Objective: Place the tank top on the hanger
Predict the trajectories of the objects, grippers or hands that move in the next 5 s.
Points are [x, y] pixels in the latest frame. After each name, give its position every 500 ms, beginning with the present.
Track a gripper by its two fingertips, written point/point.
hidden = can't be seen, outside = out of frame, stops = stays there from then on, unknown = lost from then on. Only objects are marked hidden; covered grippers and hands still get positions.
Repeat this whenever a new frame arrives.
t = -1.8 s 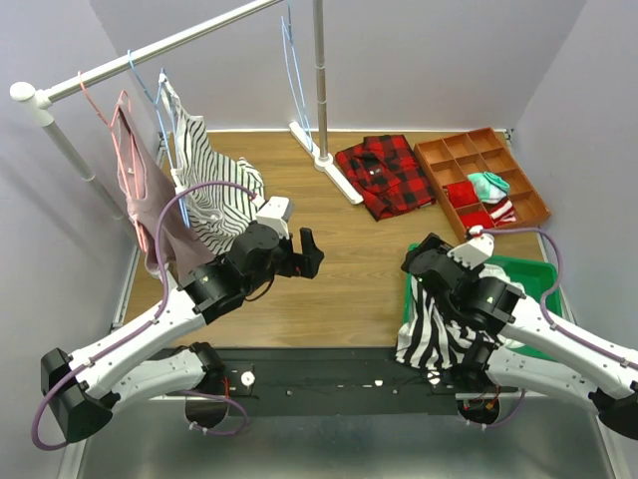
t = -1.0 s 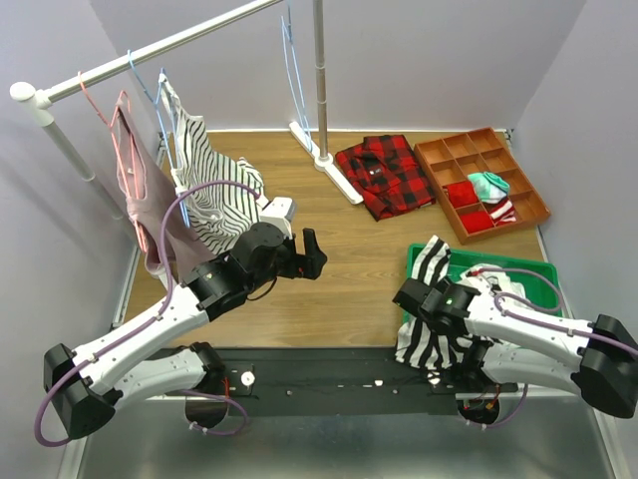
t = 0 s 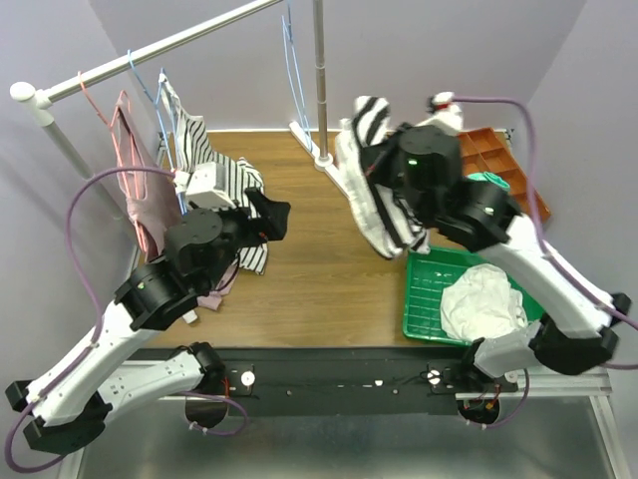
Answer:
black and white wide-striped tank top: [382, 185] [342, 231] [310, 267] [310, 267] [310, 267] [318, 255] [338, 199] [345, 212] [338, 240] stops
robot's left gripper: [252, 208]/[288, 204] [232, 212]/[268, 205] [271, 233]/[306, 231] [293, 205]/[320, 201] [308, 209]/[320, 208] [298, 202]/[298, 202] [281, 137]/[281, 137] [284, 203]/[284, 203] [281, 221]/[304, 220] [272, 171]/[298, 168] [270, 104]/[305, 98]
robot's right gripper: [364, 151]/[364, 151] [314, 251]/[338, 252] [367, 228]/[387, 237] [370, 227]/[385, 234] [376, 235]/[379, 235] [380, 207]/[380, 207] [392, 128]/[392, 128] [379, 206]/[388, 209] [380, 226]/[399, 233] [374, 149]/[395, 156] [364, 123]/[383, 130]

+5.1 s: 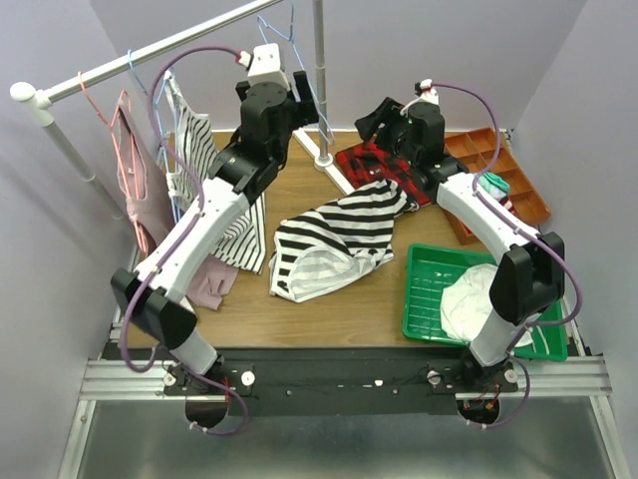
light blue wire hanger: [296, 73] [298, 76] [297, 76] [292, 76] [274, 73] [267, 93] [297, 172] [291, 242] [298, 264] [308, 264] [323, 267]
robot's left gripper: [273, 98]/[307, 93] [278, 70]/[309, 66] [283, 74]/[299, 74] [286, 73]/[286, 73] [268, 62]/[268, 62] [263, 94]/[263, 94] [278, 181]/[278, 181] [278, 247]/[278, 247] [286, 270]/[286, 270] [300, 267]/[300, 267] [318, 264]/[318, 264]
robot's right gripper: [357, 123]/[376, 130] [345, 132]/[362, 139] [342, 143]/[359, 150] [351, 141]/[369, 146] [353, 143]/[371, 147] [363, 155]/[382, 159] [361, 234]/[381, 235] [370, 256]/[387, 256] [371, 260]/[381, 260] [372, 254]/[372, 254] [371, 247]/[371, 247]

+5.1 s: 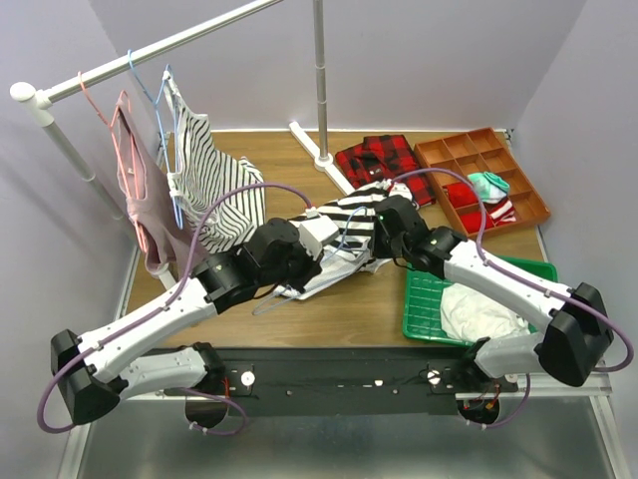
light blue wire hanger: [326, 267] [335, 263] [347, 254] [349, 249] [351, 249] [354, 247] [358, 246] stops
robot's left gripper: [322, 270]/[322, 270] [332, 266]/[332, 266] [353, 253]/[353, 253] [357, 249]/[357, 249] [363, 251]/[363, 251] [344, 240]/[361, 251] [296, 268]/[304, 267] [294, 287]/[304, 285] [307, 287]/[307, 287] [290, 282]/[290, 282] [292, 262]/[292, 262]
robot's right gripper: [370, 244]/[370, 244] [370, 239]/[370, 239] [373, 236]/[373, 236] [374, 222]/[389, 219] [367, 215]/[369, 214] [379, 207]/[379, 207] [376, 213]/[376, 213] [377, 214]/[377, 214] [379, 215]/[379, 215] [386, 216]/[386, 216] [386, 214]/[386, 214]

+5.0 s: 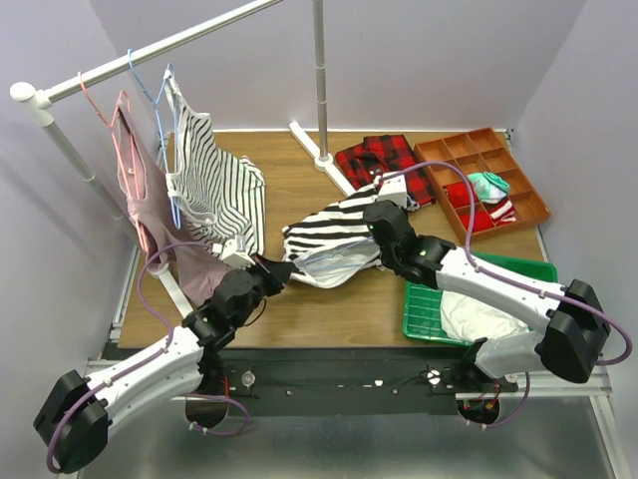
black and white wide-striped tank top: [344, 237] [349, 234] [355, 231] [352, 235] [349, 237] [351, 235] [354, 231] [356, 227] [351, 220] [343, 218] [342, 228]
light blue wire hanger: [360, 242] [362, 230] [366, 215] [366, 219] [364, 224] [365, 217] [371, 204] [374, 190] [372, 163] [370, 152] [369, 166]
robot's left gripper: [292, 262]/[292, 262] [305, 248]/[305, 248] [312, 228]/[313, 229] [298, 223]/[313, 227] [290, 242]/[298, 244] [294, 219]/[314, 232] [307, 217]/[324, 236] [312, 220]/[323, 235] [314, 192]/[325, 207] [303, 183]/[317, 202] [306, 200]/[318, 216]
robot's right gripper: [386, 214]/[386, 214] [375, 203]/[375, 203] [362, 190]/[362, 190] [367, 193]/[367, 193] [367, 202]/[367, 202] [367, 193]/[367, 193] [370, 174]/[370, 174] [373, 160]/[373, 160] [370, 109]/[370, 109] [360, 113]/[360, 113] [358, 124]/[358, 124]

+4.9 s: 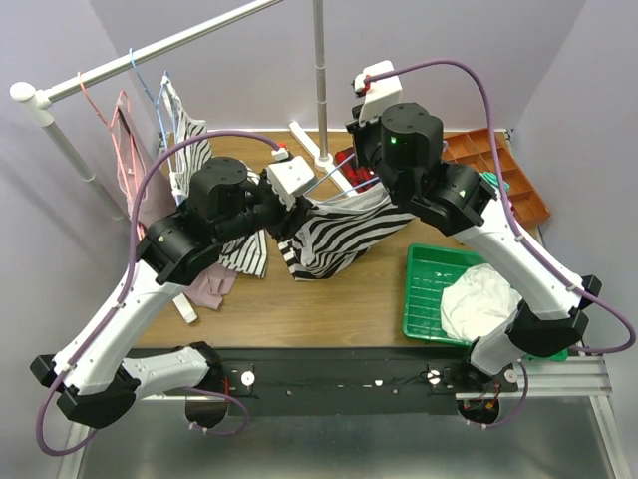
black and white wide-striped tank top: [342, 228] [343, 230] [349, 237] [356, 242] [355, 240] [357, 242] stops
light blue wire hanger: [368, 165] [371, 168] [372, 179] [373, 190] [377, 189] [382, 194] [383, 194] [382, 194] [382, 193] [380, 193] [365, 189]
robot's left gripper: [304, 197]/[316, 213] [310, 212]/[319, 224] [311, 220]/[321, 230] [311, 222]/[320, 232] [301, 204]/[317, 226] [319, 225]/[324, 234] [323, 236]/[329, 250] [318, 247]/[321, 255] [316, 232]/[322, 242] [322, 242]/[322, 242] [320, 245]/[320, 245]
robot's right gripper: [356, 124]/[356, 124] [363, 125]/[363, 125] [356, 135]/[362, 132] [358, 134]/[358, 134] [365, 131]/[365, 131] [364, 137]/[364, 137] [364, 140]/[364, 140] [364, 138]/[364, 138] [364, 137]/[364, 137] [363, 136]/[363, 136] [338, 150]/[377, 132]

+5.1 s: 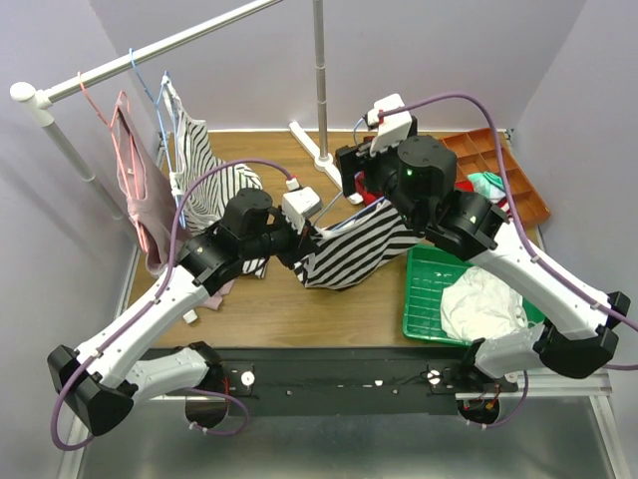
black and white wide-striped tank top: [357, 245] [353, 236] [309, 165] [275, 168] [273, 168] [265, 165] [266, 170] stops
light blue wire hanger: [361, 188] [335, 177] [261, 95] [260, 111] [278, 100] [250, 73] [247, 90] [238, 98] stops
robot's left gripper: [319, 246]/[319, 246] [301, 244]/[301, 244] [249, 194]/[249, 194] [236, 197]/[236, 197] [271, 182]/[271, 182] [262, 151]/[262, 151] [259, 165]/[259, 165] [243, 161]/[265, 158] [216, 152]/[257, 148] [266, 119]/[309, 125] [309, 227]/[342, 236]
robot's right gripper: [338, 160]/[378, 142] [356, 171]/[397, 159] [368, 151]/[411, 143] [359, 146]/[402, 138] [355, 163]/[396, 155] [363, 161]/[405, 154] [360, 169]/[401, 163] [359, 171]/[400, 165] [358, 181]/[397, 174] [380, 197]/[419, 196] [405, 237]/[440, 245]

